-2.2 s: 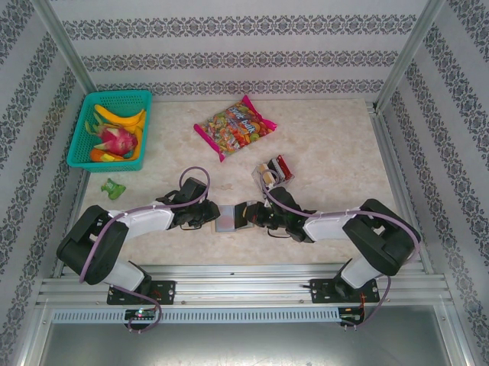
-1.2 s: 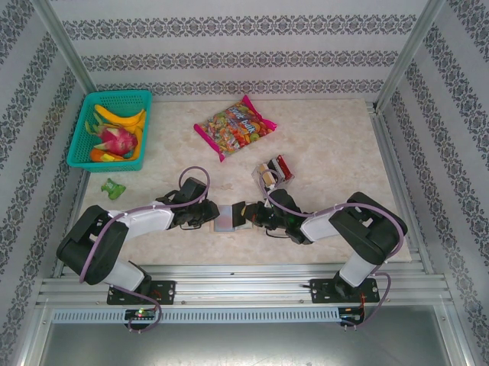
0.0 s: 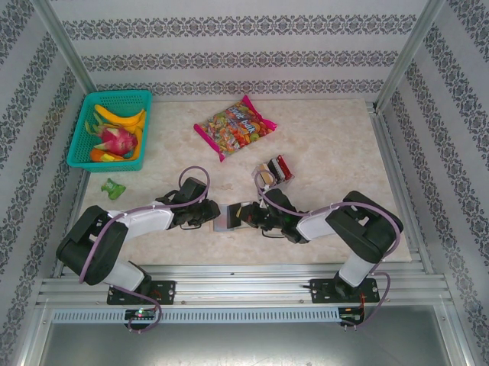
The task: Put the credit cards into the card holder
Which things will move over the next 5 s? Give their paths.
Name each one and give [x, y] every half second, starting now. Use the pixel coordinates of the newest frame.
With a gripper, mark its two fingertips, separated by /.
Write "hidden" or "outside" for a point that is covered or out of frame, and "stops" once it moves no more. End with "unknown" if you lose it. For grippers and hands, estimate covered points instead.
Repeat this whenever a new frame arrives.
beige card holder wallet: [232, 217] [234, 218] [235, 219] [234, 219] [234, 219] [234, 219] [237, 218] [242, 217] [244, 216] [241, 216] [238, 216]
robot's left gripper: [210, 216]/[217, 213] [210, 216]/[217, 213] [210, 216]/[217, 213] [210, 216]/[217, 213] [210, 216]/[217, 213] [209, 217]/[218, 213] [211, 217]/[221, 213] [218, 209]/[225, 206] [242, 210]/[249, 208] [242, 211]/[248, 209] [239, 209]/[250, 205]
robot's right gripper: [238, 215]/[238, 215] [233, 215]/[233, 215] [235, 217]/[239, 219] [233, 218]/[233, 218] [232, 216]/[237, 218] [251, 209]/[263, 209] [257, 216]/[261, 216] [258, 217]/[259, 217] [261, 217]/[262, 217] [259, 214]/[260, 215] [255, 212]/[257, 213]

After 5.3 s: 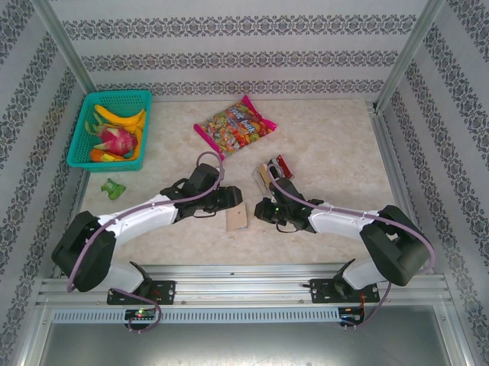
robot's left gripper: [228, 202]/[241, 198] [221, 214]/[231, 212] [223, 217]/[232, 216] stops
robot's right gripper: [256, 212]/[258, 212] [256, 212]/[258, 213] [255, 212]/[257, 213] [242, 213]/[246, 215] [244, 202]/[252, 205] [253, 212]/[255, 212] [249, 214]/[250, 214] [248, 213]/[250, 214] [250, 213]/[252, 214] [248, 215]/[250, 216] [245, 214]/[246, 215]

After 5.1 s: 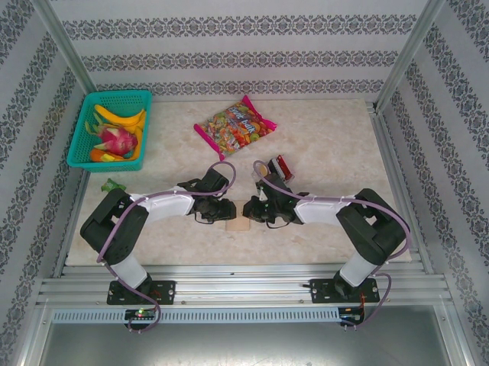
robot's left gripper: [224, 218]/[234, 217] [225, 218]/[234, 217] [225, 218]/[233, 217] [225, 218]/[234, 217] [225, 218]/[233, 217] [226, 218]/[233, 217] [226, 218]/[233, 216] [220, 205]/[232, 204] [144, 186]/[172, 179] [135, 184]/[162, 182] [138, 176]/[165, 175]
robot's right gripper: [243, 214]/[245, 215] [243, 215]/[245, 215] [246, 212]/[248, 212] [244, 213]/[246, 214] [242, 213]/[244, 214] [241, 214]/[243, 214] [242, 216]/[243, 216] [267, 176]/[284, 177] [335, 181]/[361, 187] [320, 166]/[345, 168] [319, 166]/[345, 168]

